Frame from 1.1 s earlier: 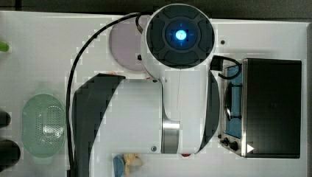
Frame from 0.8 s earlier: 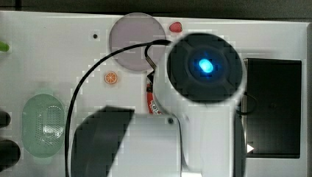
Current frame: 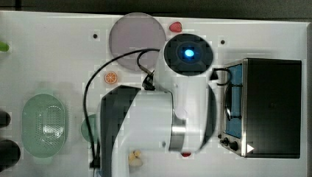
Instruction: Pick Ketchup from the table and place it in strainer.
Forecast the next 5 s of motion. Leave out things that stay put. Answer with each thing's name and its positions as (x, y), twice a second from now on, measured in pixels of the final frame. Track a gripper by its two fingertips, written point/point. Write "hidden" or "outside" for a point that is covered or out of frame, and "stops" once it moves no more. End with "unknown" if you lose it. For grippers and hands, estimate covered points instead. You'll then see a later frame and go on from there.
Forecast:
red ketchup bottle: hidden (157, 93) hidden hidden hidden (157, 91) (139, 84) (78, 88) (41, 114) (45, 122) (47, 126)
gripper: (179, 107)/(154, 93) (173, 112)/(149, 110) (170, 98)/(148, 100) (165, 109)/(146, 111) (162, 109)/(149, 111) (167, 104)/(151, 106) (153, 90)/(131, 92) (79, 103)/(59, 104) (36, 131)/(13, 131) (49, 134)/(24, 129) (80, 122)/(55, 109)

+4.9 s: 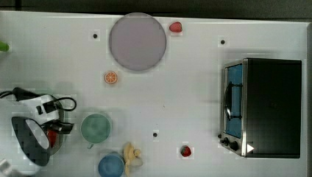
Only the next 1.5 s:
gripper: (68, 126)/(44, 116) (137, 102)/(114, 76) (199, 118)/(184, 85) (177, 121)/(160, 91)

